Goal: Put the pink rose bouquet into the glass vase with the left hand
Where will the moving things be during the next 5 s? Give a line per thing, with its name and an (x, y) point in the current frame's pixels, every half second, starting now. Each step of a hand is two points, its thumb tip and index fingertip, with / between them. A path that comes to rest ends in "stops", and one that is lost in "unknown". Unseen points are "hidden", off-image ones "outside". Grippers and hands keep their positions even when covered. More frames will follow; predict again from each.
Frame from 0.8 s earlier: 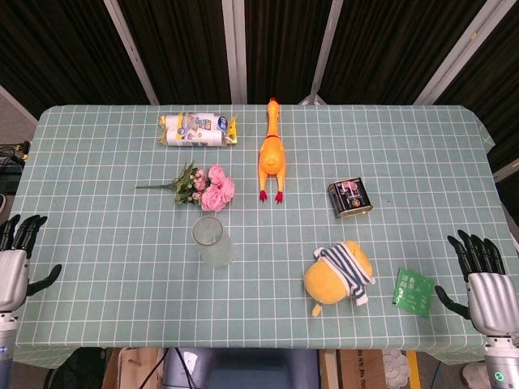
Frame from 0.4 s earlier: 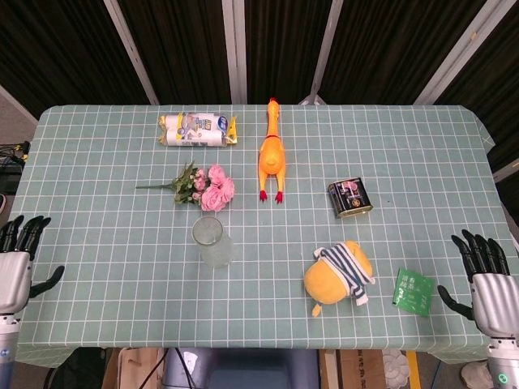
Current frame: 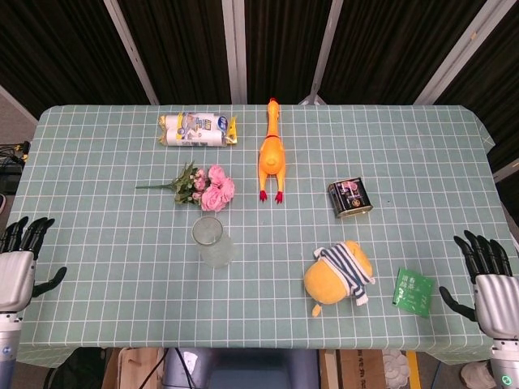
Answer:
pink rose bouquet: (200, 187) (200, 187) (200, 187) (200, 187) (200, 187) (200, 187) (200, 187) (200, 185) (187, 174) (151, 153) (113, 143)
left robot hand: (65, 268)/(54, 220) (73, 254)/(64, 200) (106, 220)/(105, 166) (148, 206)/(151, 154) (179, 204)/(182, 154) (192, 205)/(196, 157) (199, 204)/(204, 163) (202, 196)/(206, 168) (189, 186)/(189, 159) (161, 170)/(152, 142) (131, 171)/(120, 145)

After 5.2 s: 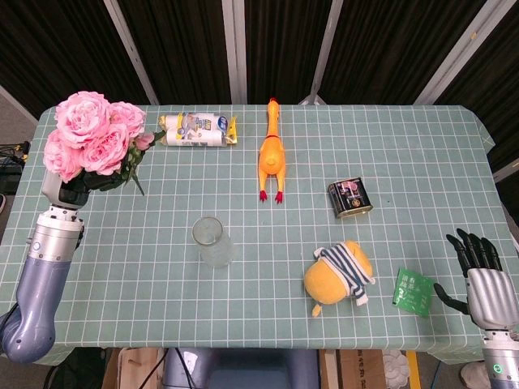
pink rose bouquet: (101, 143) (153, 160) (187, 175) (201, 193) (205, 207) (207, 224) (205, 229) stops
left robot hand: (122, 177)/(111, 152) (168, 196)/(160, 171) (198, 212)/(192, 187) (211, 226)/(204, 202) (215, 238)/(211, 212) (209, 253)/(220, 194) (184, 255)/(197, 187) (144, 247)/(140, 176) (96, 251)/(76, 188) (79, 262)/(57, 205) (84, 265)/(68, 209)
right robot hand: (435, 284)/(448, 235) (437, 283)/(449, 235) (440, 283)/(452, 234) (440, 282)/(454, 234) (442, 282)/(455, 233) (442, 282)/(456, 233) (441, 282)/(456, 233) (438, 283)/(452, 235) (437, 284)/(449, 236) (432, 285)/(441, 237) (426, 288)/(430, 239)

